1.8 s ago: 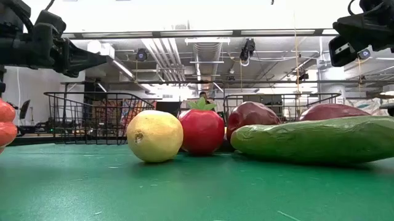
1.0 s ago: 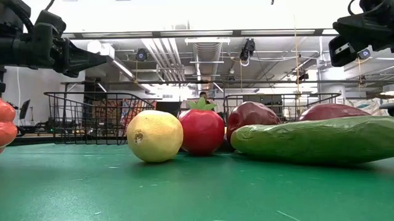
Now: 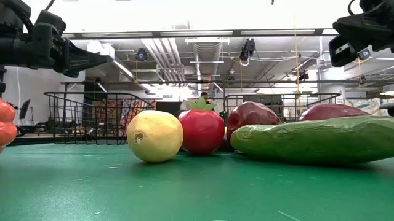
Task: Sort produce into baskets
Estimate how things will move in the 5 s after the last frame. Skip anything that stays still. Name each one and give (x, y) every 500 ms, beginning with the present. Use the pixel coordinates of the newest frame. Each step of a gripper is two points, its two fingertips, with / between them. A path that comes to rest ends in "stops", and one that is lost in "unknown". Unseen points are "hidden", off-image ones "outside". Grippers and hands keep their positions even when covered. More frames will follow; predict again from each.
robot's left gripper: (106, 60)/(106, 60) (106, 59)/(106, 59) (99, 16)/(99, 16) outside outside outside outside (14, 29)/(14, 29) outside outside outside
robot's right gripper: (337, 31)/(334, 33) (337, 31)/(334, 33) outside (289, 12)/(288, 14) (283, 44)/(283, 45) (283, 46)/(283, 48) (283, 46)/(283, 48) (283, 48)/(283, 50) (286, 46)/(286, 48) stops

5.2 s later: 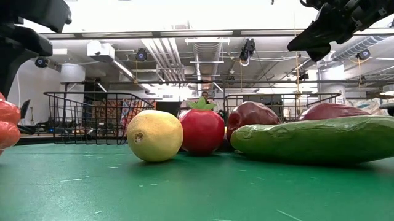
orange pumpkin: (3, 126) (17, 90) (110, 29) (121, 64) (113, 101) (113, 121) (121, 129) (119, 132) stops
robot's left gripper: outside (15, 90)/outside (122, 7)/(122, 5) (112, 59)/(118, 61) (110, 97)/(116, 98) (110, 113)/(115, 116) (104, 108)/(110, 113) (120, 69)/(128, 67) (122, 44)/(117, 35) (118, 42)/(109, 29) (112, 33)/(106, 24)
robot's right gripper: (289, 45)/(288, 47) (289, 45)/(288, 47) (283, 31)/(282, 33) (279, 14)/(278, 16) (279, 16)/(278, 18) (280, 22)/(279, 24) (280, 22)/(279, 24) (278, 22)/(277, 24) (246, 25)/(246, 26) (213, 18)/(213, 21) (178, 54)/(185, 55)

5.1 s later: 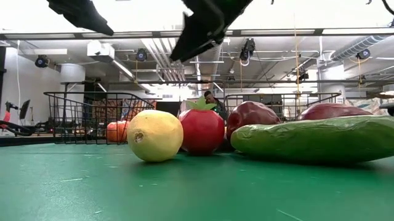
small red fruit: hidden hidden hidden hidden hidden (220, 66) (252, 95) (267, 114) hidden hidden hidden
robot's left gripper: (112, 33)/(106, 24) (112, 46)/(106, 39) (114, 46)/(108, 39) (117, 43)/(111, 34) (117, 43)/(112, 34) (119, 41)/(114, 31) (130, 45)/(124, 37) (136, 53)/(131, 48) (148, 66)/(142, 62) (166, 95)/(157, 98) (170, 127)/(160, 134)
robot's right gripper: (171, 61)/(179, 63) (156, 97)/(166, 99) (158, 117)/(168, 117) (158, 124)/(166, 124) (157, 93)/(163, 96) (219, 59)/(225, 59) (254, 96)/(263, 94) (256, 111)/(267, 109) (253, 111)/(267, 108) (239, 86)/(254, 87) (236, 76)/(250, 80)

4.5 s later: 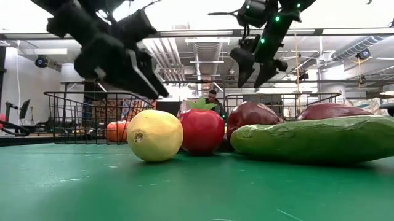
dark purple eggplant: (202, 140) (202, 140) (202, 140) (202, 140) hidden hidden hidden hidden (96, 98) (91, 112) (86, 133)
robot's left gripper: (166, 95)/(157, 98) (170, 127)/(160, 134) (174, 138)/(168, 146) (169, 128)/(165, 133) (159, 71)/(156, 70) (140, 26)/(138, 18) (127, 34)/(130, 30) (89, 58)/(95, 60) (85, 85)/(88, 87) (82, 94)/(84, 99) (83, 88)/(87, 92)
robot's right gripper: (239, 86)/(254, 87) (236, 76)/(250, 80) (236, 76)/(250, 79) (235, 76)/(249, 79) (217, 51)/(230, 58) (198, 12)/(209, 26) (202, 28)/(213, 42) (200, 21)/(211, 35) stops

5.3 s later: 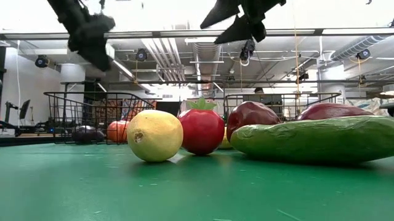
dark red apple: (253, 126) (253, 126) (253, 126) (252, 127) (250, 127) (244, 121) (230, 92) (234, 79) (244, 78) (261, 95) (279, 113)
red tomato with green leaves: (201, 131) (201, 131) (201, 131) (200, 131) (197, 130) (193, 130) (191, 130) (197, 130) (200, 130) stops
robot's left gripper: (105, 70)/(110, 69) (115, 54)/(113, 46) (117, 54)/(116, 47) (119, 52)/(118, 45) stops
robot's right gripper: (202, 31)/(215, 44) (240, 67)/(248, 76) (274, 87)/(261, 93) (273, 118)/(258, 115) (255, 125)/(244, 121) (253, 124)/(244, 121) (219, 67)/(221, 73) (219, 59)/(224, 59) (246, 66)/(253, 64) (284, 93)/(296, 89) (277, 112)/(290, 107)

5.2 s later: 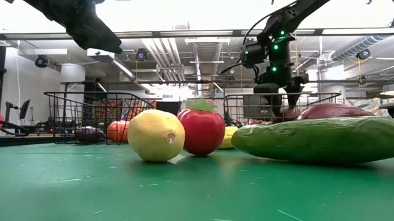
dark red apple: (286, 120) (286, 129) stops
yellow corn cob: (211, 138) (211, 138) (211, 138) (211, 138) (211, 138) (211, 138) (211, 138) (210, 136) (185, 110) (145, 69) (111, 81)
red tomato with green leaves: (201, 131) (198, 130) (193, 130) stops
robot's left gripper: (121, 51)/(120, 44) (120, 50)/(118, 41) (134, 62)/(130, 54) (157, 84)/(149, 83) (184, 106)/(178, 112) (199, 126)/(194, 133) (198, 137)/(194, 144) (196, 139)/(194, 142) (192, 112)/(190, 114) (134, 70)/(135, 72) (102, 81)/(106, 83)
robot's right gripper: (277, 116)/(292, 110) (267, 96)/(283, 93) (238, 52)/(253, 57) (235, 34)/(247, 43) (236, 28)/(249, 38) (236, 29)/(249, 38) (238, 30)/(250, 40) (237, 31)/(250, 40) (237, 31)/(250, 40) (238, 32)/(251, 42) (238, 39)/(251, 48)

